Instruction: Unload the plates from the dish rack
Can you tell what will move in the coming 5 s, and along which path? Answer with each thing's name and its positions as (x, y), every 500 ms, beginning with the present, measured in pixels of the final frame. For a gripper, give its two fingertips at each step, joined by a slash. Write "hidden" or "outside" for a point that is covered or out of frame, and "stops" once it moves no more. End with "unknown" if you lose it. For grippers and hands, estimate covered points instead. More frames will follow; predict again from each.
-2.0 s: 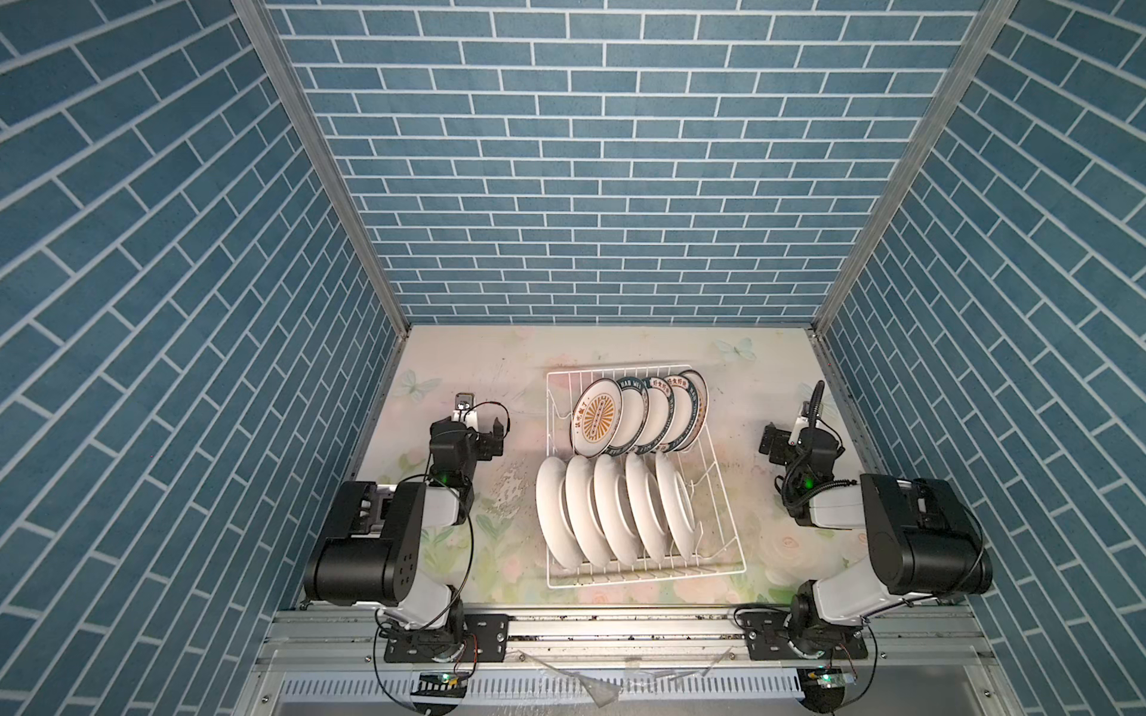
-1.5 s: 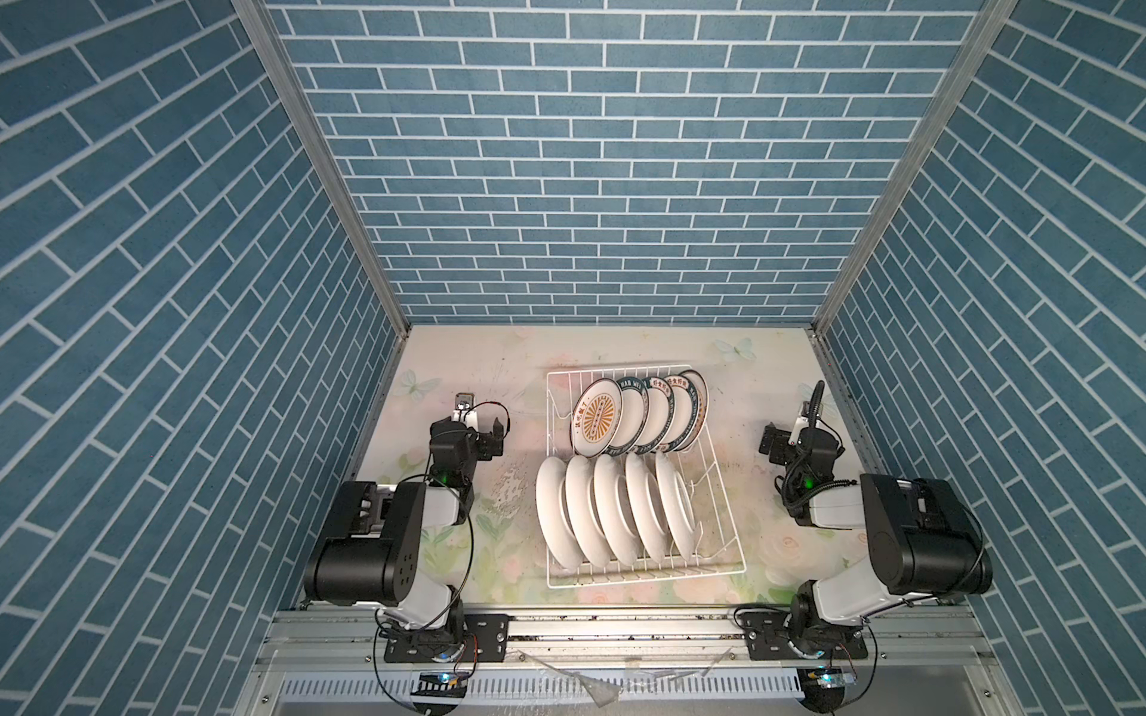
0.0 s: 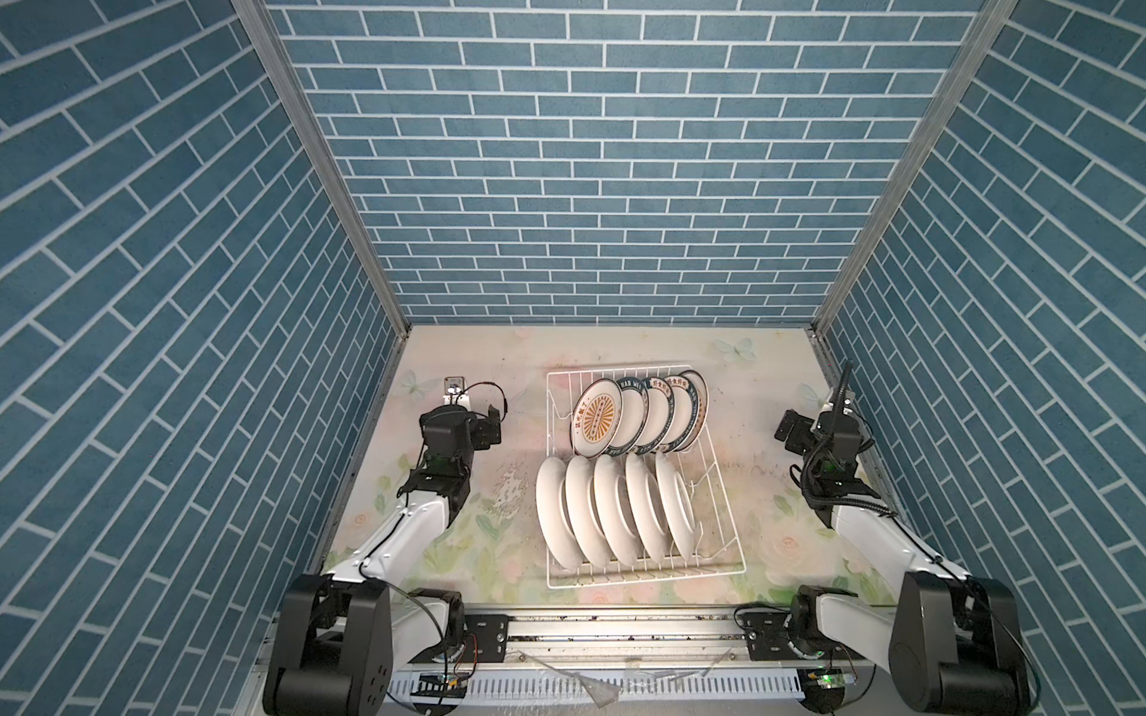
white wire dish rack: (639, 474) (639, 474) (639, 474) (639, 474) (639, 474) (641, 474) (651, 470) (670, 455) (689, 436) (704, 421) (707, 410)
white plate with red characters: (557, 512) (557, 512) (557, 512) (557, 512) (557, 512) (558, 512) (575, 510) (612, 500) (644, 481) (664, 465) (675, 453)
white plate with green lettered rim: (585, 510) (585, 510) (585, 510) (585, 510) (585, 510) (587, 510) (603, 507) (638, 492) (668, 472) (687, 456) (695, 444)
robot's left gripper: (442, 409)/(490, 406) (458, 443)/(503, 434) (473, 455)/(517, 443) (480, 468)/(522, 453) (480, 468)/(522, 454) (481, 469)/(523, 454) (483, 469)/(525, 455) (488, 470)/(528, 456) (496, 470)/(536, 457) (505, 471)/(545, 461) (506, 474)/(547, 464)
robot's right gripper: (791, 412)/(837, 429) (764, 424)/(812, 438) (719, 461)/(765, 466) (704, 480)/(749, 482) (707, 482)/(746, 481) (711, 485)/(741, 484) (722, 465)/(740, 466) (732, 440)/(747, 441) (747, 415)/(761, 415) (766, 399)/(782, 400) (764, 389)/(779, 388)

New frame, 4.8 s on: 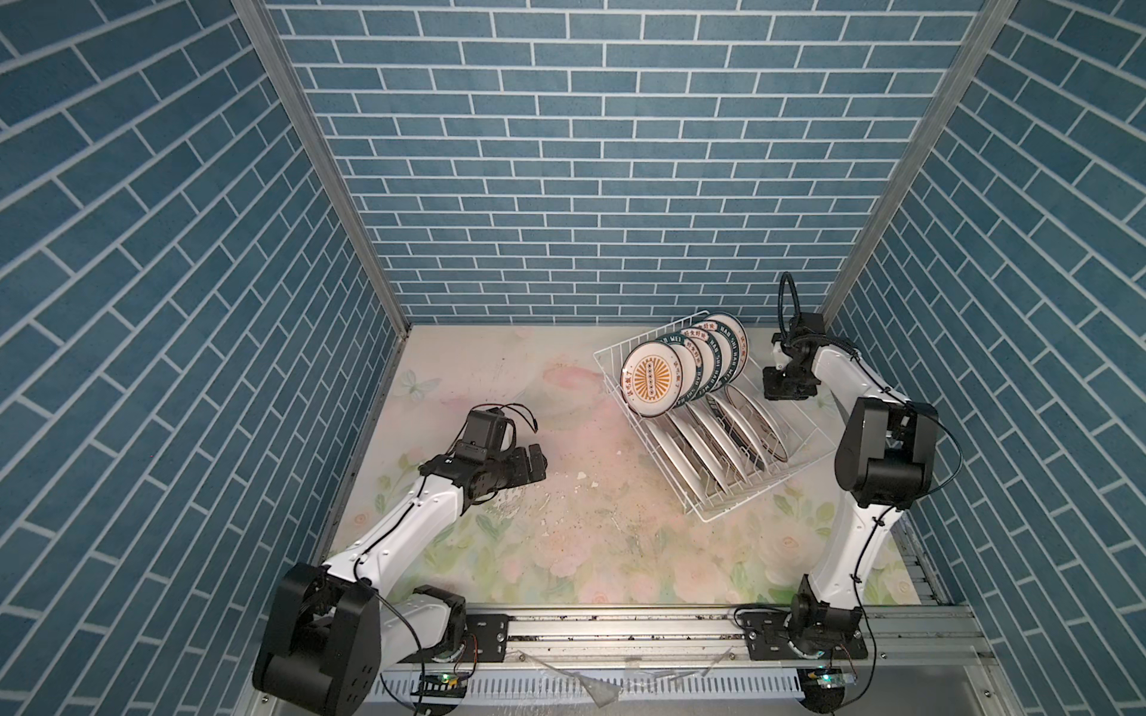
robot's right gripper: (766, 395)/(781, 395) (764, 386)/(780, 383) (764, 382)/(782, 379) (765, 378)/(792, 374) (772, 362)/(814, 358) (774, 360)/(820, 363) (728, 383)/(775, 373) (679, 450)/(720, 422) (671, 471)/(698, 448) (675, 461)/(694, 447) (680, 453)/(693, 444)

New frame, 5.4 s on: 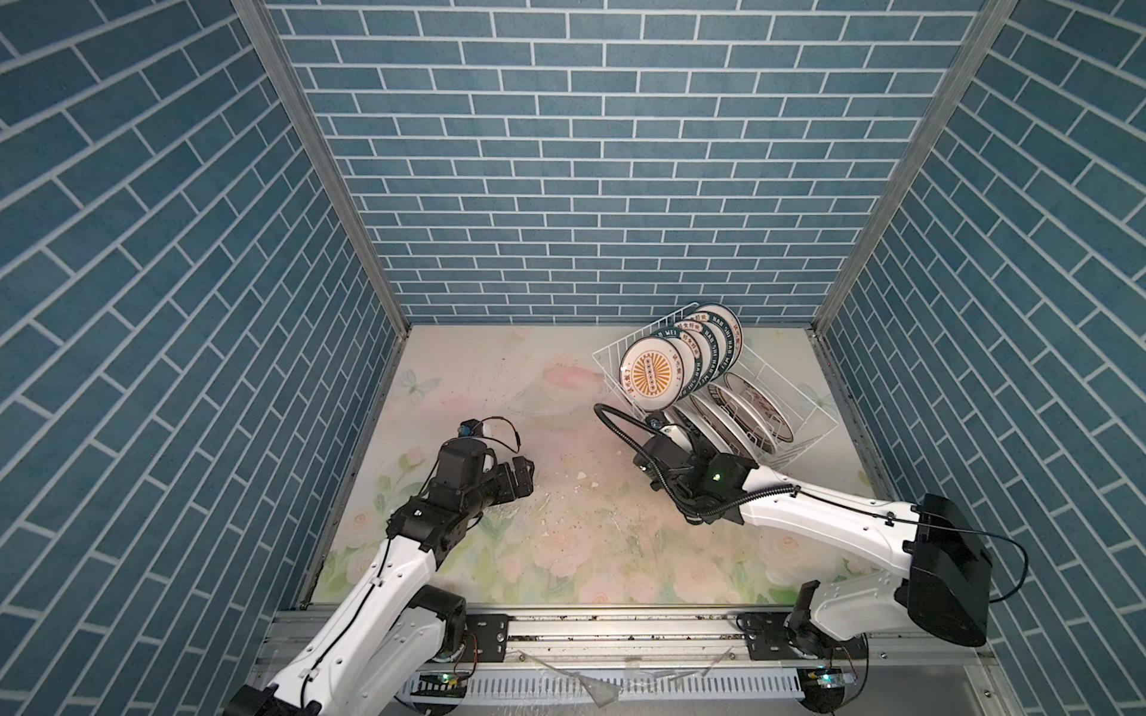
white plate with red characters: (684, 447) (684, 447) (684, 447) (684, 447) (683, 444) (679, 436) (670, 424) (663, 407) (650, 413) (612, 420) (577, 432)
robot's left gripper: (491, 475)/(533, 466) (489, 479)/(532, 469) (489, 482)/(531, 472) (488, 486)/(531, 476) (489, 485)/(531, 475) (490, 485)/(531, 475) (489, 484)/(531, 473) (488, 481)/(530, 470) (498, 471)/(536, 463) (516, 468)/(549, 462) (524, 459)/(553, 453)
robot's right gripper: (685, 451)/(695, 445) (690, 450)/(697, 446) (697, 446)/(700, 444) (698, 446)/(701, 443) (699, 439)/(702, 436) (697, 430)/(700, 427) (687, 416)/(690, 414) (704, 405)/(708, 403) (681, 414)/(685, 414) (638, 423)/(640, 424) (604, 436)/(606, 437)

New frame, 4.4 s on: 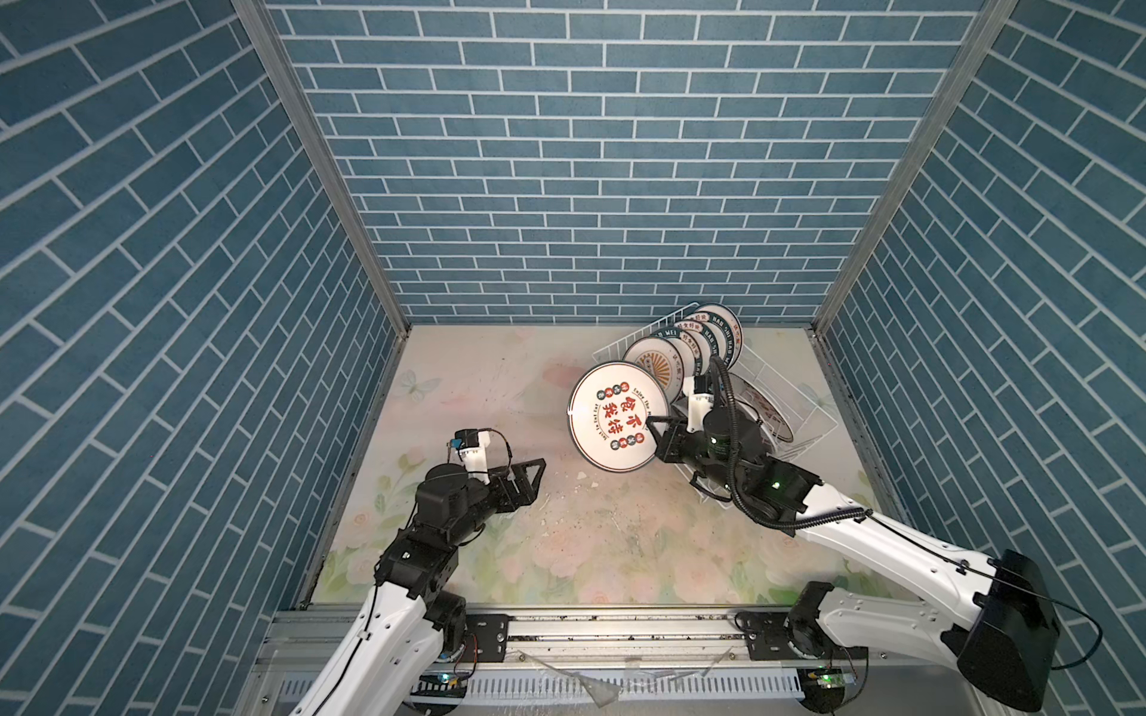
white plate with red characters: (620, 417) (584, 430) (569, 435) (564, 437) (563, 441) (539, 443) (509, 441) (502, 437) stops
robot's left gripper: (511, 469)/(545, 463) (522, 462)/(552, 456) (534, 452)/(551, 448) (534, 452)/(541, 449) (536, 449)/(538, 448) (511, 456)/(513, 454) (482, 455)/(483, 453) (476, 452)/(478, 450) (477, 441)/(479, 438) (476, 452)/(483, 442) (460, 460)/(483, 432)
robot's right gripper: (647, 420)/(649, 421) (609, 435)/(611, 436) (596, 439)/(598, 440) (591, 439)/(592, 441) (589, 445)/(594, 449) (596, 435)/(620, 441) (642, 436)/(685, 430) (697, 426)/(750, 423) (728, 428)/(784, 431) (731, 441)/(788, 437) (724, 445)/(779, 436)

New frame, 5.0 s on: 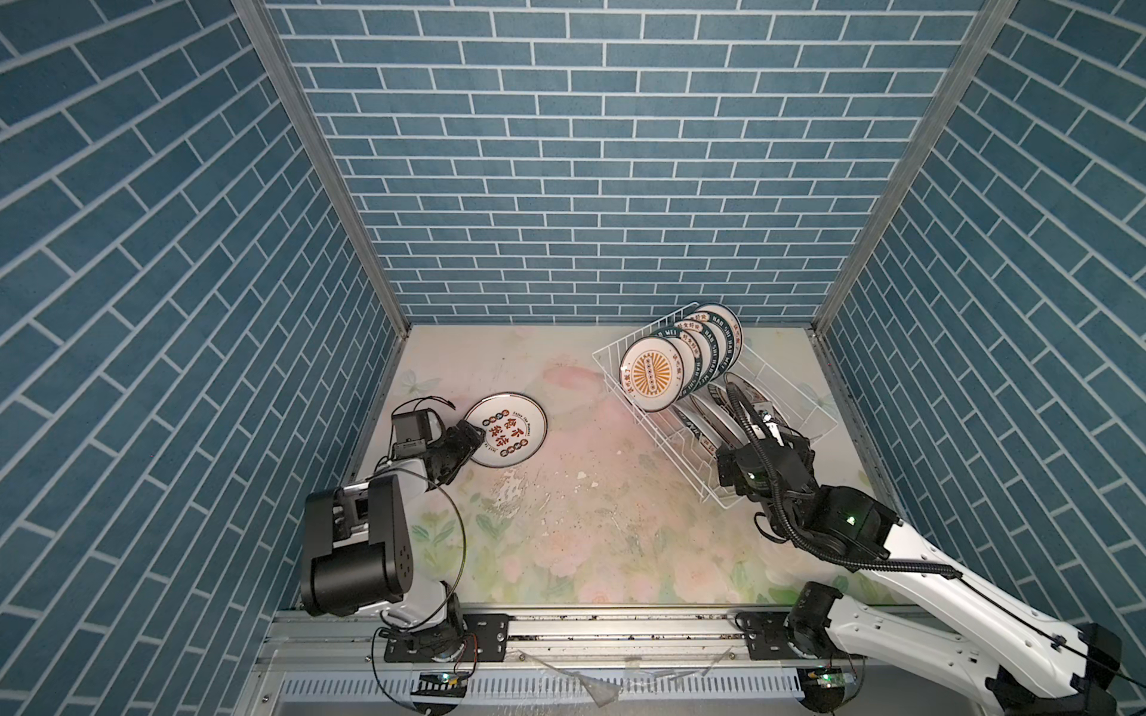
white plate with green lettered rim: (704, 439) (704, 439) (704, 439) (704, 439) (704, 439) (704, 439) (702, 434) (699, 426) (693, 406) (682, 402) (646, 424)
robot's left gripper: (460, 460)/(483, 432) (440, 464)/(467, 432) (470, 460)/(501, 435) (495, 474)/(530, 458) (495, 481)/(531, 464) (494, 482)/(531, 467) (494, 484)/(531, 468) (492, 487)/(529, 469) (492, 479)/(529, 462) (498, 469)/(535, 456) (517, 464)/(547, 454)
robot's right gripper: (724, 445)/(779, 436) (709, 445)/(759, 429) (697, 446)/(730, 430) (699, 439)/(724, 426) (703, 439)/(720, 430) (711, 435)/(719, 432) (716, 438)/(719, 436) (719, 424)/(722, 422) (721, 413)/(725, 411) (716, 412)/(720, 411) (671, 434)/(675, 434)

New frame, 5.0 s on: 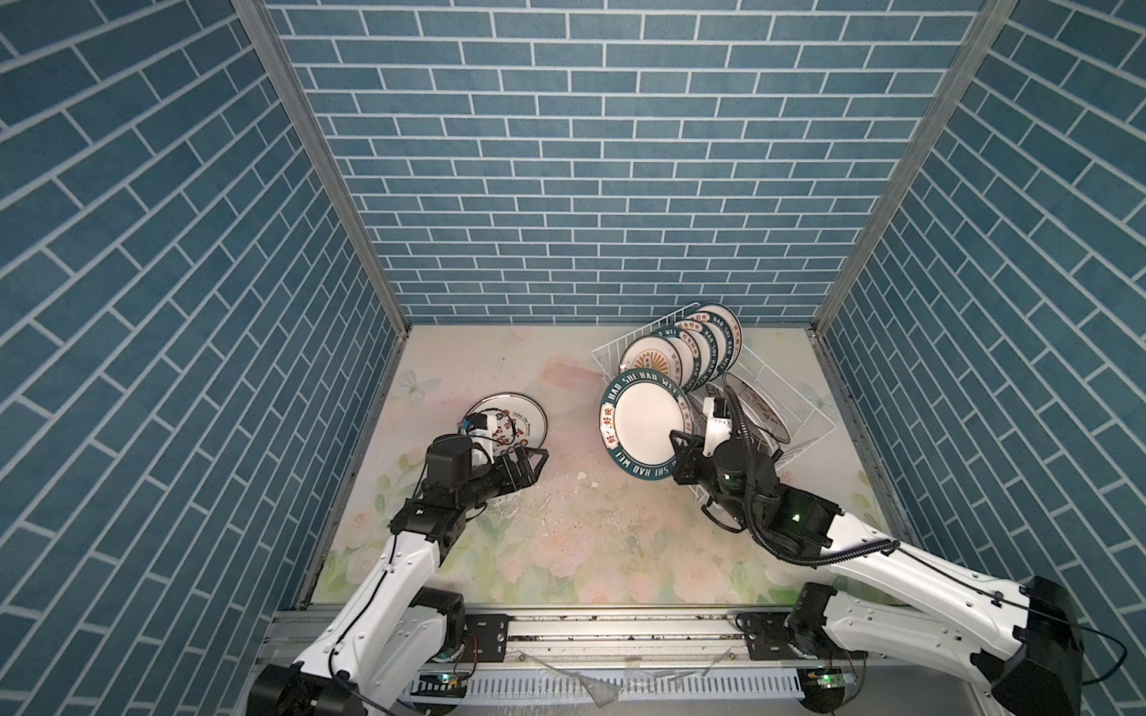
white plate with green lettered rim: (646, 424) (614, 430) (587, 436) (573, 441) (568, 442) (554, 441) (523, 428) (509, 423) (501, 425) stops
robot's left gripper: (516, 464)/(547, 454) (526, 462)/(553, 454) (534, 463)/(556, 455) (542, 456)/(552, 452) (541, 455)/(543, 453) (527, 455)/(529, 453) (497, 445)/(498, 443) (479, 441)/(481, 439) (477, 437)/(479, 435) (473, 444)/(481, 435) (464, 449)/(479, 433)
robot's right gripper: (672, 434)/(675, 434) (640, 438)/(642, 439) (609, 446)/(611, 447) (598, 449)/(600, 450) (592, 452)/(597, 456) (580, 440)/(595, 449) (592, 451)/(628, 455) (609, 472)/(652, 464) stops

